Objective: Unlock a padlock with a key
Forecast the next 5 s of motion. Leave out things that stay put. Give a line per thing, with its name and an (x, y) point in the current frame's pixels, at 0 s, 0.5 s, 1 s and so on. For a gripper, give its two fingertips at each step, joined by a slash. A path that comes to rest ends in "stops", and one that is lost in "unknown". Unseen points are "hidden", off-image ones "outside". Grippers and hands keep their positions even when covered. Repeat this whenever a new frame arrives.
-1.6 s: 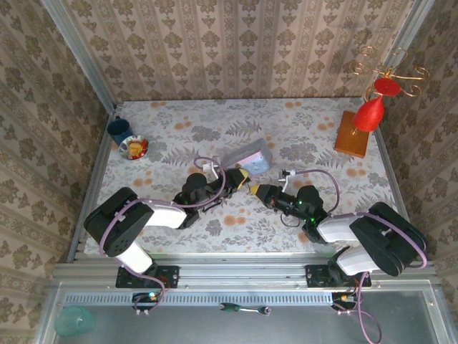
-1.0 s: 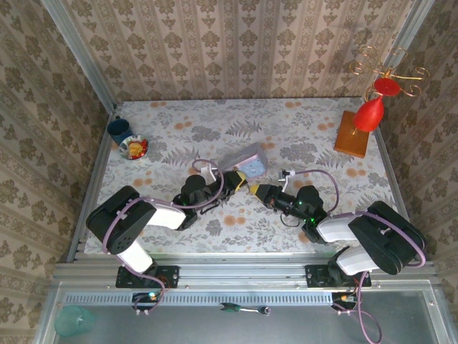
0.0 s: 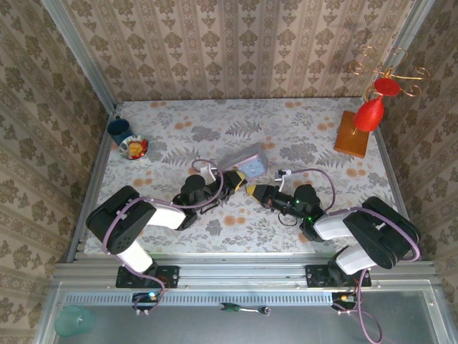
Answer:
small black padlock: (247, 188) (247, 188) (246, 188) (247, 186) (248, 186) (249, 184) (249, 183) (248, 180) (247, 177) (247, 176) (245, 180)
robot's right gripper: (249, 186)/(249, 186) (249, 186)/(249, 187) (249, 186)/(249, 187) (251, 185)/(251, 185) (250, 184)/(250, 184) (251, 183)/(251, 183) (252, 181)/(252, 181) stops

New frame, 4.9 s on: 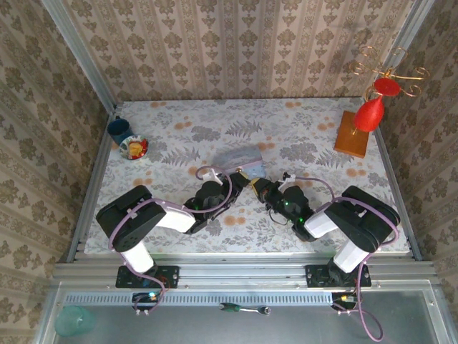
blue and pink tin box: (240, 164) (237, 168) (235, 173) (237, 175) stops
small black padlock: (246, 178) (242, 185) (238, 191) (241, 195) stops
robot's left gripper: (247, 175)/(247, 174) (244, 179)/(245, 177) (238, 184)/(240, 183) (243, 186)/(245, 185) (245, 188)/(247, 187) (246, 189)/(248, 188) (247, 189)/(249, 187) (248, 189)/(250, 188) (248, 189)/(250, 188) (245, 187)/(247, 186) (244, 187)/(245, 185)
robot's right gripper: (253, 179)/(253, 179) (250, 183)/(252, 188) (258, 184)/(266, 186) (260, 199)/(270, 198) (249, 197)/(258, 196) (247, 199)/(256, 199) (254, 201)/(261, 199) (251, 209)/(257, 204) (250, 208)/(254, 204) (249, 201)/(250, 201) (249, 199)/(251, 198)

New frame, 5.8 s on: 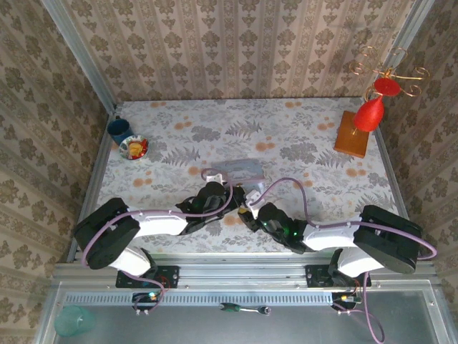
blue and pink tin box: (239, 178) (239, 178) (238, 178) (238, 177) (239, 177) (241, 177) (241, 177) (244, 176) (247, 173) (250, 171) (251, 167)
small black padlock: (242, 202) (242, 202) (242, 204) (242, 206) (241, 205) (240, 205) (239, 204) (245, 203) (254, 198) (261, 193) (269, 192)
robot's left gripper: (245, 191)/(246, 190) (245, 192)/(246, 190) (240, 196)/(242, 195) (230, 194)/(238, 191) (210, 179)/(222, 177) (205, 173)/(219, 174) (209, 173)/(221, 174) (210, 174)/(223, 176) (219, 174)/(233, 176) (227, 179)/(240, 179) (229, 179)/(243, 179)
robot's right gripper: (242, 206)/(249, 200) (245, 202)/(246, 202) (239, 208)/(240, 207) (244, 212)/(244, 212) (245, 211)/(250, 210) (247, 204)/(255, 204) (239, 204)/(247, 205) (245, 200)/(246, 200) (255, 196)/(256, 196) (265, 186)/(266, 186) (270, 183)/(271, 183)

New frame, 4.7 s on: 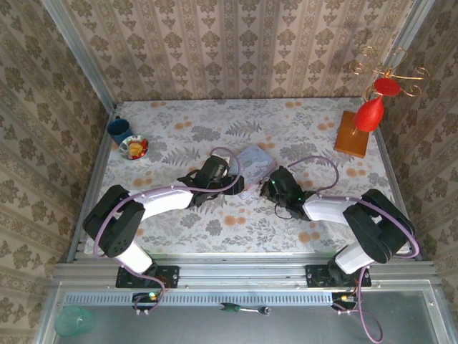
blue and pink tin box: (250, 171) (252, 164) (253, 158) (254, 154) stops
small black padlock: (264, 191) (272, 193) (280, 196) (286, 202) (290, 214) (293, 223) stops
robot's left gripper: (228, 179)/(242, 179) (229, 179)/(243, 179) (228, 173)/(241, 171) (223, 154)/(236, 152) (190, 168)/(205, 169) (182, 181)/(198, 185) (182, 180)/(198, 183) (172, 178)/(190, 180) (141, 181)/(168, 176) (128, 166)/(153, 160) (131, 168)/(156, 164)
robot's right gripper: (267, 185)/(267, 185) (272, 182)/(273, 182) (279, 182)/(279, 182) (290, 204)/(291, 204) (294, 216)/(295, 216) (295, 220)/(296, 221) (295, 219)/(300, 221) (295, 219)/(308, 223) (294, 196)/(320, 201) (309, 179)/(336, 178) (305, 162)/(330, 158)

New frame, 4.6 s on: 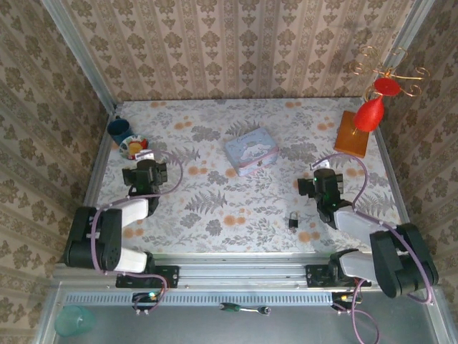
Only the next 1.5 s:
robot's right gripper: (308, 178)/(334, 175) (304, 161)/(329, 157) stops

